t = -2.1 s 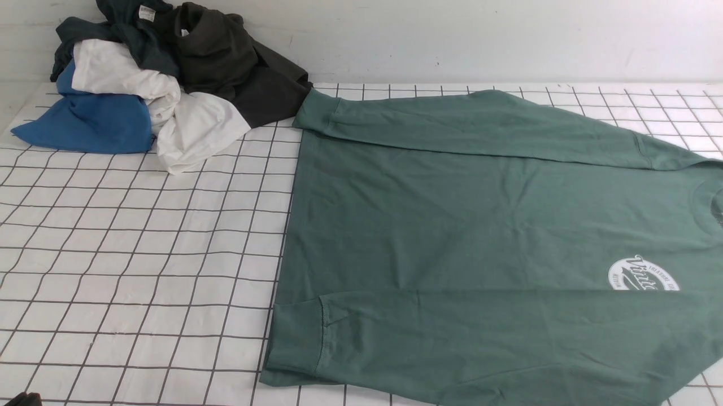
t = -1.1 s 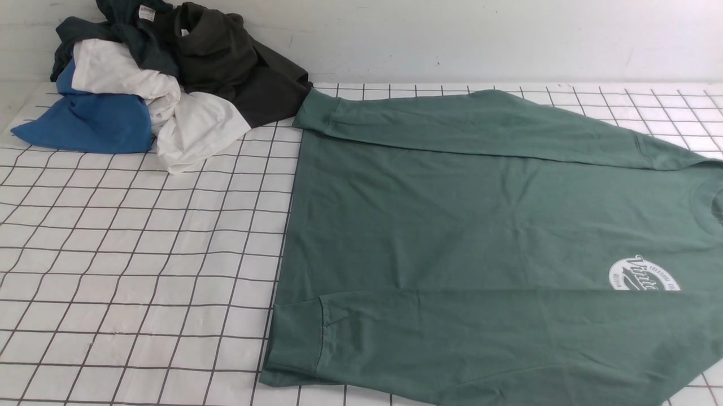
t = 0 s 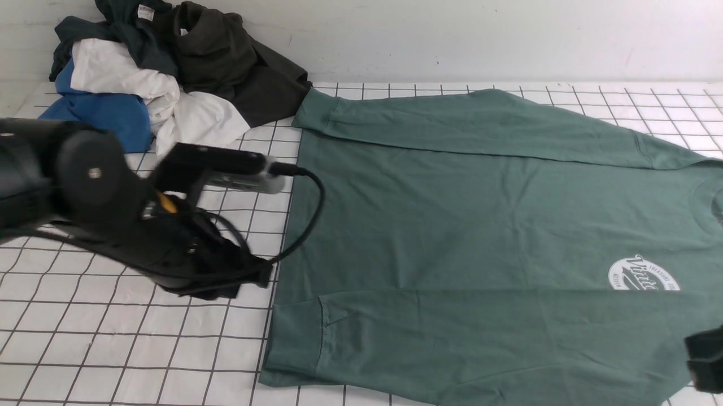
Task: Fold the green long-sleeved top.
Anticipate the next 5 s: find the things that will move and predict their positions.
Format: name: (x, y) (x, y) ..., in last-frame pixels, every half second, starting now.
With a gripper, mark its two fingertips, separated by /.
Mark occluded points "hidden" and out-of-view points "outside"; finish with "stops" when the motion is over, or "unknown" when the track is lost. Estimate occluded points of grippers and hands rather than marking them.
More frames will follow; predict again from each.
robot's left gripper: (227, 285)/(229, 286) (277, 304)/(299, 308) (307, 253)/(307, 253) (329, 134)/(329, 134) (307, 95)/(333, 98) (299, 120)/(320, 120) (312, 90)/(312, 90) (307, 94)/(323, 97) (319, 116)/(322, 116) (311, 71)/(313, 72) (299, 109)/(314, 114)
robot's right gripper: (706, 348)/(706, 348) (635, 296)/(636, 295) (634, 292)/(635, 292) (635, 287)/(635, 287) (617, 297)/(617, 297) (584, 306)/(584, 306) (570, 310)/(571, 310) (571, 307)/(572, 307) (558, 317)/(558, 317) (560, 324)/(561, 324) (567, 303)/(567, 303)

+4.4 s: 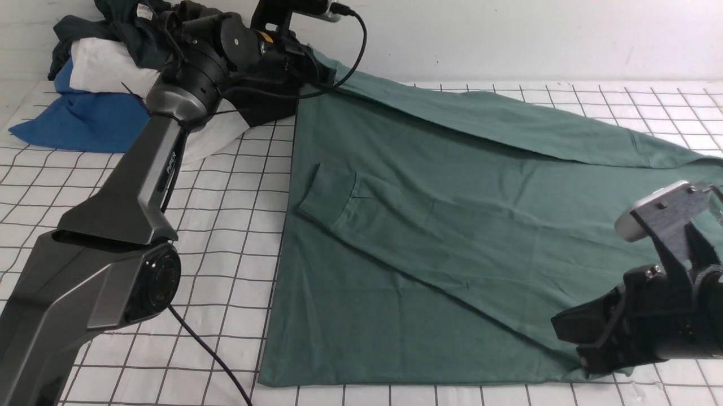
green long-sleeved top: (497, 233) (499, 242) (499, 244) (499, 244) (498, 241) (499, 238) (498, 251) (497, 255) (497, 255) (496, 252) (495, 248)
robot's left gripper: (315, 68)/(317, 68) (304, 103)/(313, 106) (273, 92)/(299, 92) (283, 118)/(302, 118) (296, 87)/(297, 87) (326, 60)/(327, 60) (327, 135)/(327, 136) (304, 255)/(305, 255) (309, 249)/(311, 250) stops
robot's right gripper: (560, 324)/(560, 324) (565, 306)/(566, 306) (569, 294)/(569, 294) (576, 277)/(576, 277) (575, 278)/(576, 278) (577, 276)/(577, 276) (631, 240)/(632, 240) (626, 230)/(626, 230) (558, 150)/(573, 147) (518, 152)/(536, 147) (531, 141)/(532, 140)

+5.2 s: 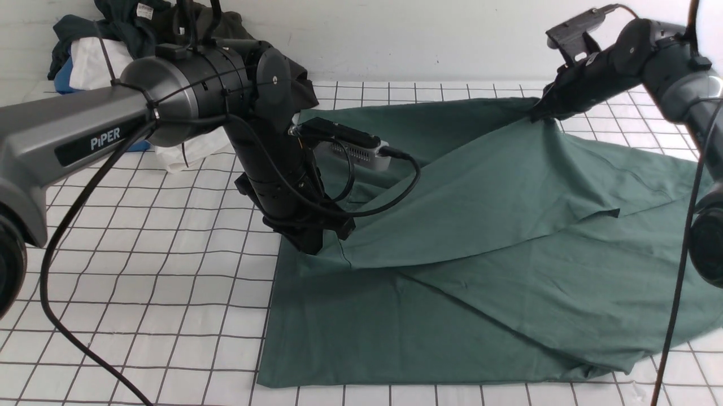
robot's left gripper: (312, 250)/(313, 251) (301, 243)/(324, 254) (299, 244)/(325, 257) (301, 245)/(323, 256) (299, 244)/(320, 255) (296, 241)/(317, 253) (301, 234)/(322, 245) (300, 303)/(320, 328) (294, 360)/(292, 399) (283, 360)/(283, 364) (272, 377)/(272, 400)
robot's right gripper: (537, 110)/(539, 109) (577, 102)/(602, 94) (622, 182)/(641, 175) (653, 137)/(654, 137) (657, 120)/(674, 116) (562, 126)/(563, 126) (575, 96)/(576, 96) outside (611, 41)/(611, 41) (659, 116)/(659, 115) (631, 199)/(632, 198)

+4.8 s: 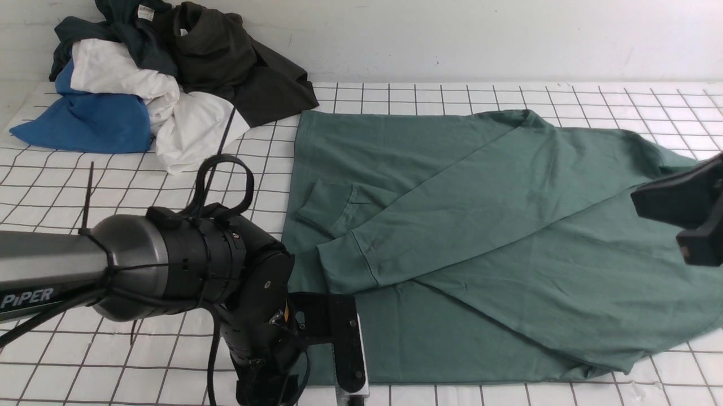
green long-sleeved top: (497, 247) (501, 242) (503, 239) (504, 237) (507, 235) (511, 232) (510, 234) (509, 233) (504, 225) (498, 215) (485, 194)
robot's left gripper: (276, 364)/(277, 401) (270, 369)/(270, 371) (258, 312)/(259, 313) (242, 304)/(243, 305) (243, 212)/(243, 213) (233, 208)/(234, 209) (233, 225)/(234, 225) (234, 225)/(235, 226) (238, 223)/(238, 223) (234, 241)/(235, 242) (277, 105)/(278, 106)
robot's right gripper: (641, 195)/(642, 195) (627, 197)/(627, 197) (693, 311)/(711, 286) (705, 341)/(717, 318) outside (689, 365)/(696, 353) (679, 331)/(683, 325) (719, 326)/(722, 322) (693, 344)/(703, 328) outside outside

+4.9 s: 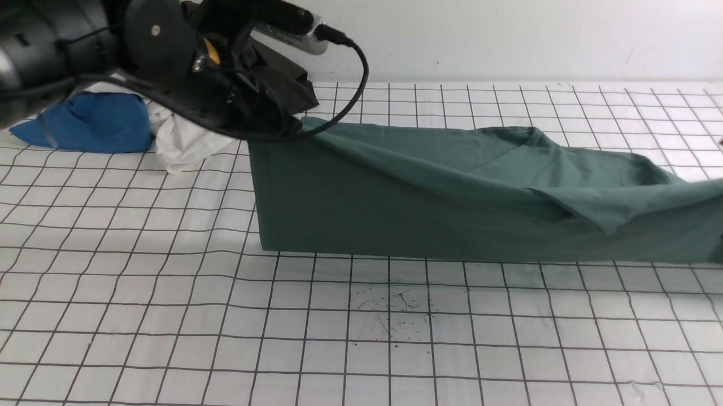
green long-sleeved top: (483, 196) (491, 187) (497, 180) (497, 180) (497, 180) (497, 180) (497, 180) (511, 178) (488, 174) (443, 174) (438, 182)
robot's left gripper: (260, 122)/(261, 122) (296, 92)/(298, 93) (271, 102)/(299, 106) (352, 153)/(352, 153) (317, 26)/(317, 26) (202, 33)/(202, 33) (51, 234)/(51, 234) (0, 252)/(0, 252) (32, 240)/(32, 240) (54, 250)/(54, 250) (57, 247)/(57, 247)
robot's right gripper: outside (672, 133)/(676, 131) (614, 149)/(623, 146) (536, 122)/(536, 122) (669, 2)/(669, 2) outside outside outside (659, 52)/(660, 52) (350, 132)/(352, 132) (311, 116)/(332, 107)

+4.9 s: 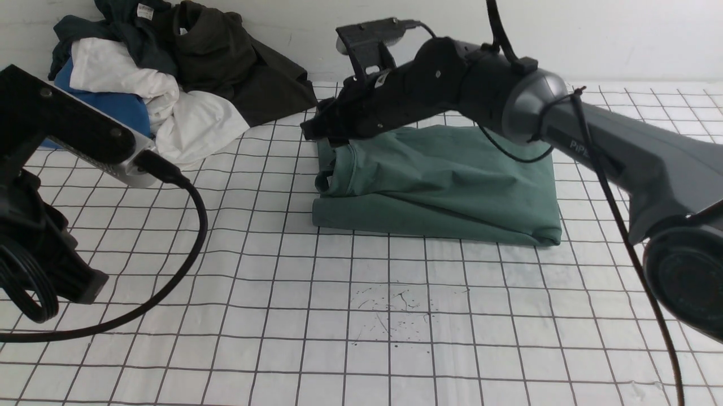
robot's left gripper: (57, 247)/(57, 247) (74, 249)/(74, 249) (77, 247)/(77, 247) (80, 247)/(80, 247) (11, 191)/(11, 191) (29, 269)/(29, 269) (54, 305)/(54, 305) (54, 305)/(54, 305) (55, 305)/(55, 305) (55, 305)/(55, 305) (25, 337)/(25, 337)
robot's right gripper: (312, 130)/(330, 124) (331, 174)/(337, 172) (349, 83)/(349, 83) (389, 190)/(390, 190) outside outside (710, 352)/(711, 351) (691, 404)/(692, 404) outside stops

